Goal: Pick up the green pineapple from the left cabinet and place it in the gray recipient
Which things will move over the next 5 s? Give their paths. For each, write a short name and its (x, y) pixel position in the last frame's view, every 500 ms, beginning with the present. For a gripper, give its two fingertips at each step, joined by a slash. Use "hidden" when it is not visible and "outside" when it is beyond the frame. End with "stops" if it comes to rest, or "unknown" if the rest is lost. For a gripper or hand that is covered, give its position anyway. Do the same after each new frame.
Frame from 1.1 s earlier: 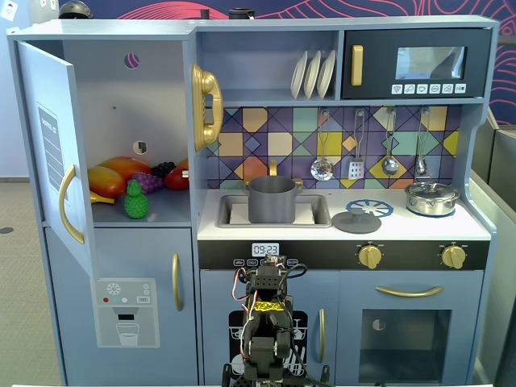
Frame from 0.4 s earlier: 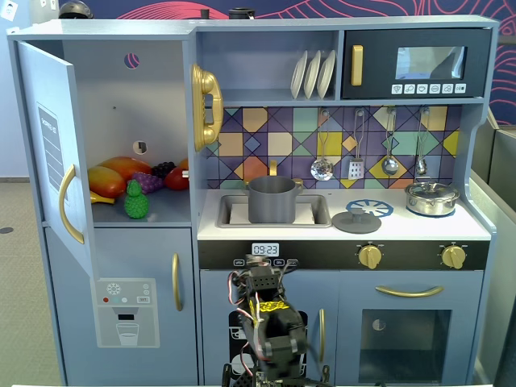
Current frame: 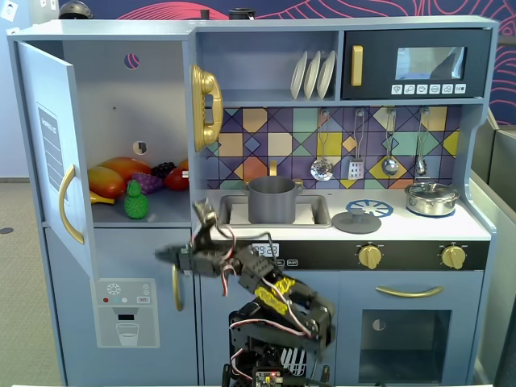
green toy pineapple: (136, 201) (136, 201) (136, 201) (136, 201) (136, 201) (136, 198) (151, 184) (209, 163) (255, 149) (268, 154) hidden
black robot gripper: (154, 256)/(157, 253) (135, 226)/(139, 224) (124, 211)/(131, 210) (119, 211)/(138, 204) (114, 210)/(145, 199) (115, 206)/(140, 198) (138, 198)/(160, 188) (197, 174)/(220, 168) (246, 156)/(266, 155) (260, 160)/(283, 160) (260, 168)/(287, 168)

